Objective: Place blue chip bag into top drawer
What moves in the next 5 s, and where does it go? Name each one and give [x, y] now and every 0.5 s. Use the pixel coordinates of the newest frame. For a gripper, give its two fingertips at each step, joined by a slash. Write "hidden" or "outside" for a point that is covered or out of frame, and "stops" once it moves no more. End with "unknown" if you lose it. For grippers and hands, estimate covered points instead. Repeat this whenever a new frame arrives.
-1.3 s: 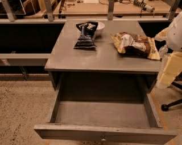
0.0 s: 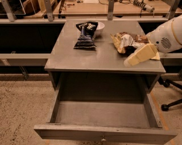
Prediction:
blue chip bag: [86, 35] [86, 35] [86, 35] [86, 35] [86, 35] [87, 35] [87, 35] [87, 35] [90, 33] [94, 31] [98, 34]
robot gripper with yellow fingers: [126, 64]/[143, 39] [115, 49]/[139, 33] [113, 39]/[140, 27] [103, 43]/[128, 31] [90, 45]/[112, 34] [86, 42]/[106, 33] [82, 39]/[100, 32] [80, 37]/[94, 33] [85, 35]/[93, 32] [90, 31]/[98, 31] [93, 33]/[105, 33]

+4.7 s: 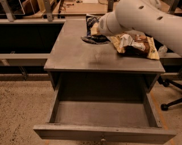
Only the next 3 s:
blue chip bag: [96, 31] [99, 36] [102, 50] [106, 72] [109, 89] [114, 101] [122, 112]
robot gripper with yellow fingers: [92, 31]/[101, 31] [94, 34]/[107, 35] [96, 46]/[113, 48] [99, 68]/[118, 70] [102, 85]/[122, 87] [102, 92]/[124, 95] [94, 87]/[129, 93]

